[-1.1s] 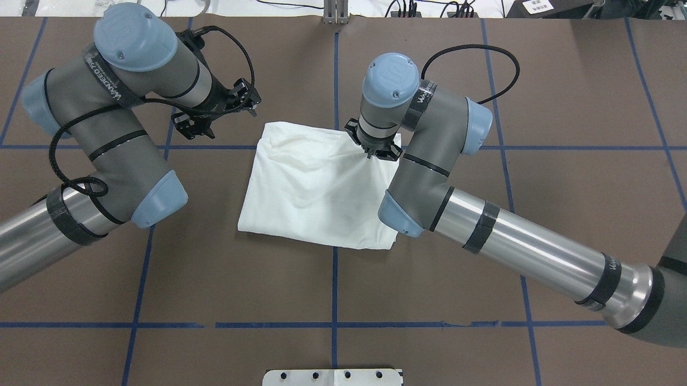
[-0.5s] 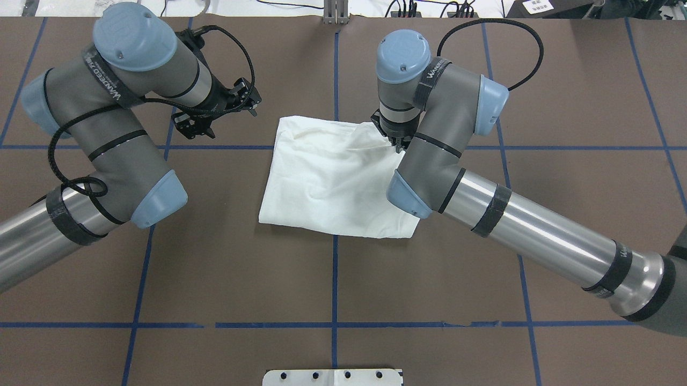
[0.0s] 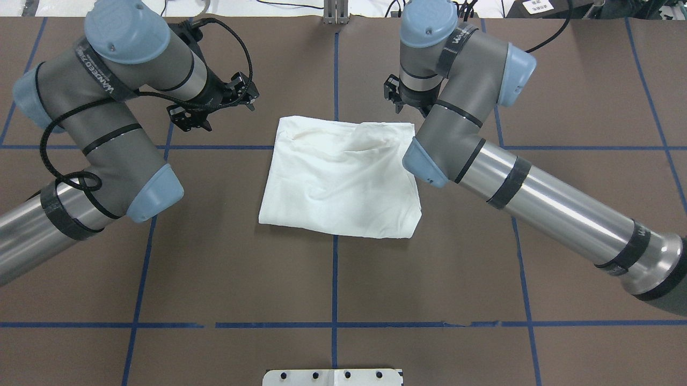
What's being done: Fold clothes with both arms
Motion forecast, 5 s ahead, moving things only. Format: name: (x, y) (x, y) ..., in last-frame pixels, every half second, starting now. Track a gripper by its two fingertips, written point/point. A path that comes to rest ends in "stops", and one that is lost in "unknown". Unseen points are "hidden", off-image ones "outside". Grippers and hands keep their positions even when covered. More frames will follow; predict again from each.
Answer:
robot's left gripper: (209, 124)/(248, 106) (142, 83)/(185, 73) outside/(48, 53) outside outside outside outside outside outside stops
robot's right gripper: (403, 109)/(433, 124) (499, 55)/(542, 62) (671, 67)/outside outside outside outside outside outside outside stops

